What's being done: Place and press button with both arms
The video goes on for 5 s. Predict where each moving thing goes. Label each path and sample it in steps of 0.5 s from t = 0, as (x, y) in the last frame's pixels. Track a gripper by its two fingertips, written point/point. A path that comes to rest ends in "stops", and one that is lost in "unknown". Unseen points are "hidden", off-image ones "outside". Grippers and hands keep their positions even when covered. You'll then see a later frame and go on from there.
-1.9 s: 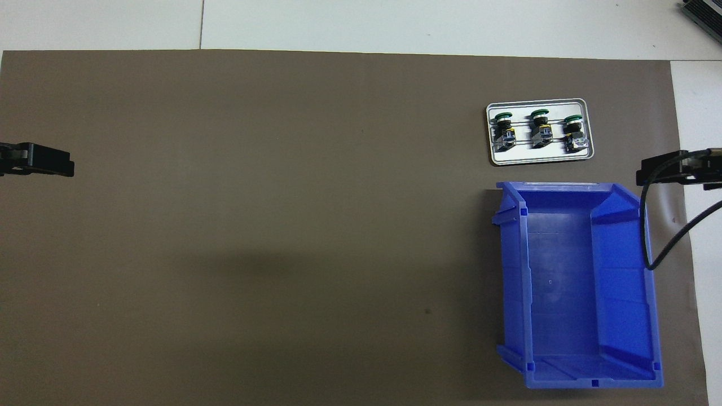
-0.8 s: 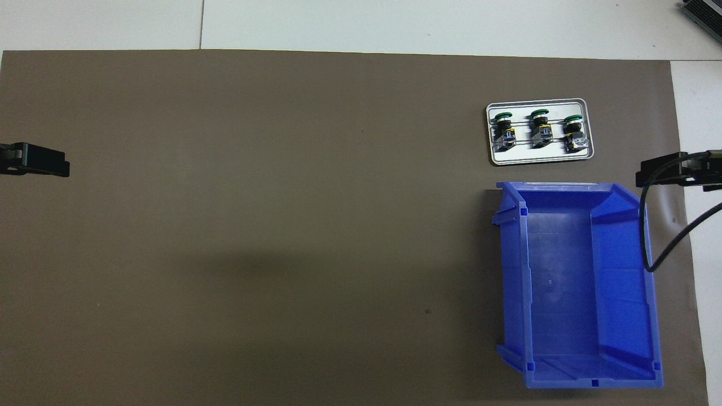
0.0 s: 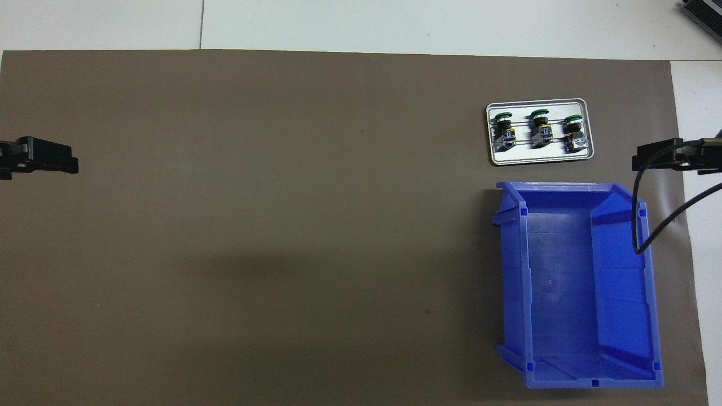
green-capped push button: (540, 127) (540, 127) (540, 127) (540, 127) (542, 123) (547, 106) (552, 90) hidden hidden hidden (315, 224)
robot's left gripper: (70, 165)/(5, 171) (74, 173)/(10, 179) (76, 190)/(13, 196) (77, 196)/(14, 202) stops
robot's right gripper: (676, 142)/(617, 140) (614, 103)/(567, 105) (574, 116)/(535, 117) (564, 128)/(534, 131) (558, 129)/(533, 132) (551, 128)/(538, 129) (558, 97)/(544, 91) (484, 118)/(478, 102) (365, 192)/(364, 176) (311, 225)/(311, 211) (310, 235)/(310, 222)

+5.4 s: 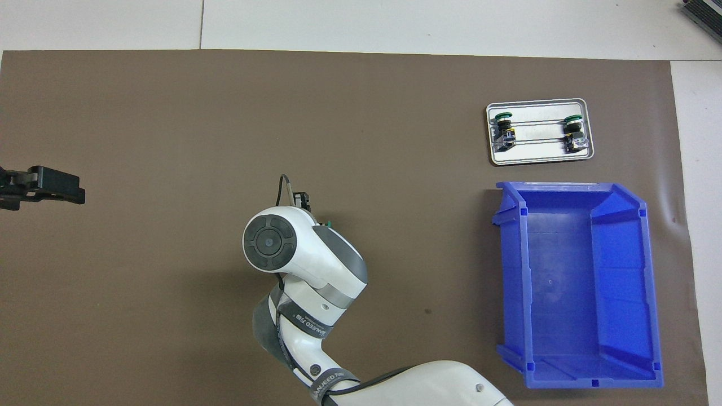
robot's left gripper: (76, 196)/(14, 202) (82, 196)/(19, 202) (99, 193)/(38, 190) (193, 199)/(142, 174) (262, 220)/(231, 180) (303, 227)/(284, 192) (300, 238)/(290, 205) (312, 254)/(305, 221) (325, 251)/(317, 221) (331, 249)/(323, 219) (333, 251)/(326, 222)
robot's right gripper: (309, 241)/(307, 211) (379, 213)/(361, 169) (502, 179)/(464, 146) (617, 156)/(564, 140) (701, 167)/(636, 156) (712, 178)/(646, 173) (694, 188)/(632, 183) (681, 189)/(619, 186) stops

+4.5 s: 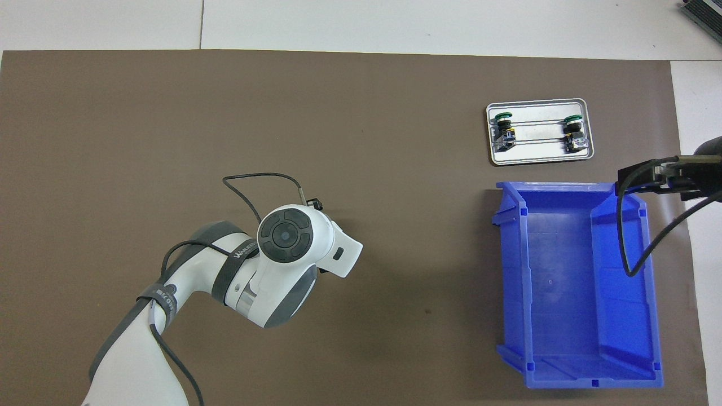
green-capped push button: hidden hidden hidden hidden hidden hidden hidden hidden (298, 187) (299, 184) (287, 176)
robot's left gripper: (331, 249)/(323, 219) (333, 251)/(326, 222) (334, 252)/(328, 223) (331, 251)/(329, 222) (328, 251)/(327, 220) (328, 247)/(327, 224) (327, 242)/(327, 225) (325, 239)/(324, 223) (311, 208)/(307, 192) (310, 191)/(303, 176) (298, 183)/(291, 167)

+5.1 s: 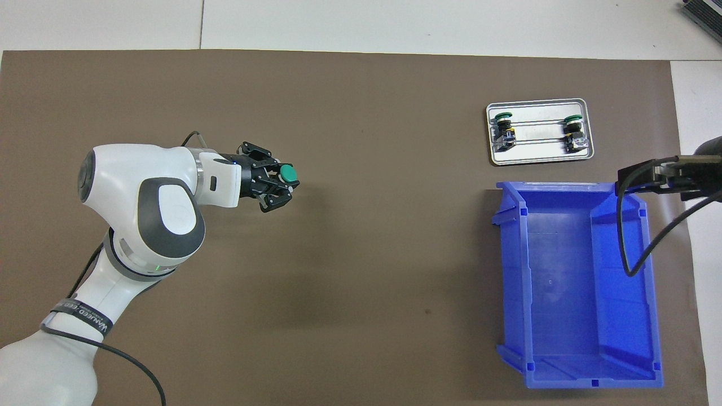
green-capped push button: (285, 175) (279, 192) (283, 207) (287, 224) (275, 240) (292, 238) (303, 237) (303, 239) (302, 241) (303, 244) (302, 248)
robot's left gripper: (297, 182)/(289, 166) (289, 196)/(282, 181) (294, 214)/(287, 198) (294, 239)/(289, 222) (286, 247)/(283, 229) (307, 237)/(303, 219) (315, 242)/(310, 225) (315, 247)/(311, 230) (313, 247)/(309, 230) (314, 249)/(310, 233) (314, 254)/(309, 234)

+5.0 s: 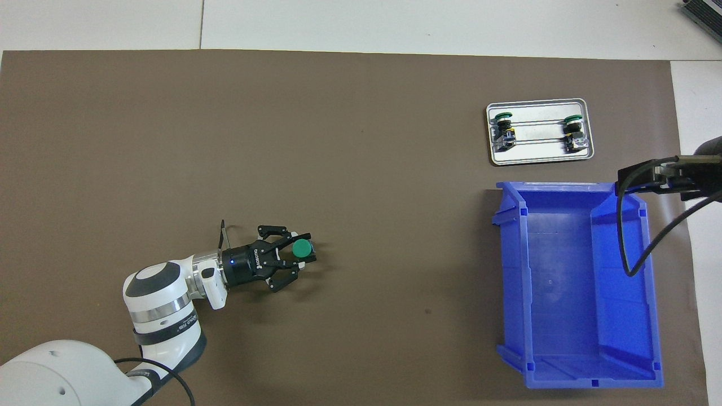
robot's left gripper: (314, 254)/(309, 234) (314, 259)/(307, 232) (312, 265)/(304, 228) (312, 260)/(302, 221) (311, 227)/(303, 190) (287, 195)/(281, 162) (255, 160)/(249, 134) (210, 171)/(186, 152) (213, 218)/(169, 194) (257, 216)/(205, 208) (315, 218)/(281, 217)
robot's right gripper: (682, 192)/(620, 189) (682, 192)/(620, 189) (682, 192)/(620, 189) (682, 192)/(620, 189) (682, 192)/(620, 189) (682, 192)/(620, 189) (682, 192)/(620, 189) (682, 197)/(620, 194) (593, 192)/(531, 189) (479, 228)/(423, 217) (446, 236)/(394, 227)

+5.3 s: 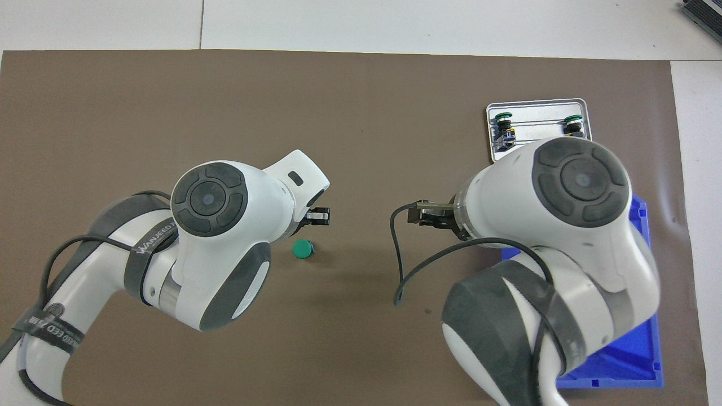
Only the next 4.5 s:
robot's left gripper: (310, 216)/(293, 215) (302, 227)/(297, 227) (299, 237)/(299, 237) (301, 242)/(300, 242) (304, 244)/(304, 244) (302, 242)/(302, 242) (295, 221)/(293, 221) (196, 171)/(190, 171) (105, 172)/(63, 170) (93, 188)/(31, 185)
robot's right gripper: (479, 226)/(425, 219) (500, 232)/(445, 226) (500, 232)/(445, 226) (500, 233)/(445, 227) (500, 234)/(445, 228) (500, 235)/(445, 228) (500, 235)/(445, 229) (478, 224)/(426, 228) (370, 234)/(323, 241) (328, 236)/(285, 246)

